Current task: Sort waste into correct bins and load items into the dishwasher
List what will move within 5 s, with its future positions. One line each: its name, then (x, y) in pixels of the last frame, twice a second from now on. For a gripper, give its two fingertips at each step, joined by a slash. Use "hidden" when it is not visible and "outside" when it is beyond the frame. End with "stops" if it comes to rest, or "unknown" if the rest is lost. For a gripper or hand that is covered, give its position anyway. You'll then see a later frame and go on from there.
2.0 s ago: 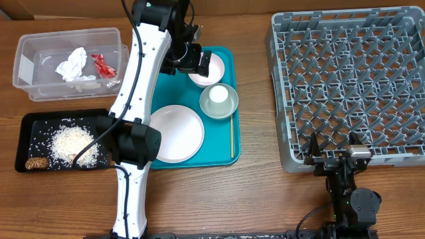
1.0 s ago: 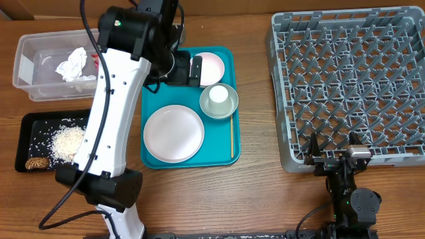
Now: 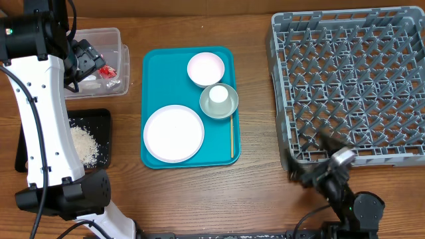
large pink plate: (174, 133) (174, 133) (174, 133) (174, 133) (174, 133) (174, 133) (174, 133) (174, 133) (174, 133) (172, 135) (186, 109)
robot's right gripper: (281, 150)/(312, 131) (277, 186)/(297, 147) (279, 146)/(295, 108) (221, 141)/(222, 113) (204, 141)/(232, 127) (170, 139)/(197, 123) (188, 133)/(216, 136) (197, 140)/(211, 143) (194, 145)/(207, 148) (202, 147)/(206, 148) (201, 136)/(201, 136)

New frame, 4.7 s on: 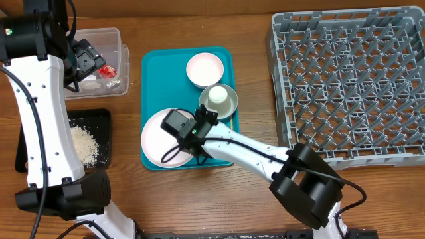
large pink plate: (171, 137) (197, 91) (239, 55) (304, 35) (332, 32) (328, 37) hidden hidden hidden (332, 51) (332, 51)
robot's right gripper: (201, 143)/(201, 143) (211, 121)/(211, 121) (304, 48)/(304, 48) (368, 38)/(368, 38) (375, 41)/(375, 41) (366, 44)/(366, 44) (335, 44)/(364, 50) (275, 42)/(312, 45) (215, 71)/(247, 69) (203, 99)/(232, 92) (210, 101)/(232, 96)

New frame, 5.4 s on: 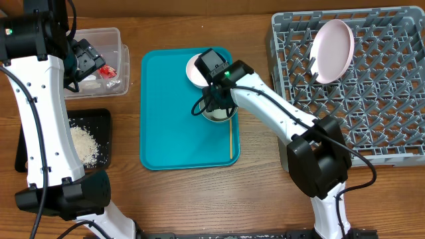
white cup: hidden hidden hidden (416, 96) (410, 105) stops
grey bowl: (218, 104) (218, 104) (218, 104) (218, 104) (218, 104) (218, 104) (219, 105) (220, 108) (222, 111) (264, 84) (312, 81)
robot's right gripper: (215, 103)/(234, 99) (253, 62)/(275, 62) (408, 52)/outside (424, 80)/outside (407, 69)/outside (278, 45)/(303, 48) (201, 107)/(215, 102) (198, 124)/(209, 119) (206, 120)/(207, 119) (235, 80)/(235, 80) (341, 60)/(341, 60)

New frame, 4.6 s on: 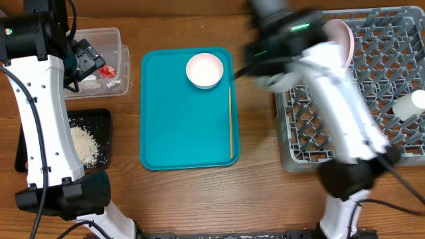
grey bowl: (279, 76) (321, 83) (342, 94) (347, 103) (341, 108) (342, 110) (347, 115) (352, 127) (353, 132) stops
robot's right gripper: (265, 66)/(265, 66) (339, 67)/(339, 67) (347, 86)/(347, 86) (353, 90)/(353, 91) (347, 99)/(347, 99) (348, 99)/(348, 101) (370, 108)/(371, 112) (395, 113)/(400, 120) (355, 118)/(355, 118) (358, 125)/(358, 125) (362, 124)/(362, 124)

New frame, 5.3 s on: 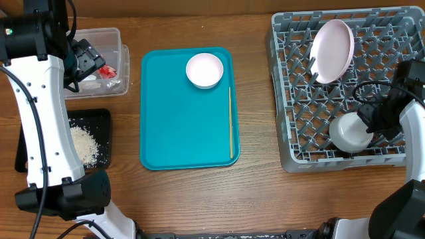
small pink bowl: (205, 70) (205, 70) (205, 70) (205, 70) (205, 70) (210, 78) (214, 88) (213, 89) (213, 90) hidden hidden
robot's right gripper: (371, 126)/(371, 126) (350, 89)/(354, 93) (210, 57)/(240, 53) (190, 89)/(215, 77) (189, 85)/(212, 68) (186, 111)/(204, 92) (191, 114)/(205, 99) (195, 108)/(206, 97) (203, 107)/(210, 100) (204, 99)/(204, 99) (236, 57)/(236, 57)

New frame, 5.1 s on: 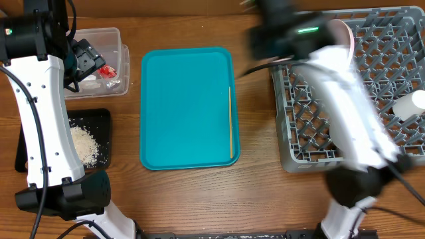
small pink bowl: hidden hidden (369, 55) (366, 55) (362, 56) (362, 58) (366, 60) (370, 62) (372, 67) (372, 74) (373, 78)
robot's right gripper: (270, 43)/(270, 43) (395, 32)/(395, 32) (377, 54)/(377, 54) (391, 56)/(391, 56) (371, 53)/(371, 53) (370, 54)/(370, 54) (375, 57)/(375, 57) (382, 59)/(382, 60) (403, 89)/(404, 93) (409, 65)/(409, 65) (366, 67)/(366, 67)

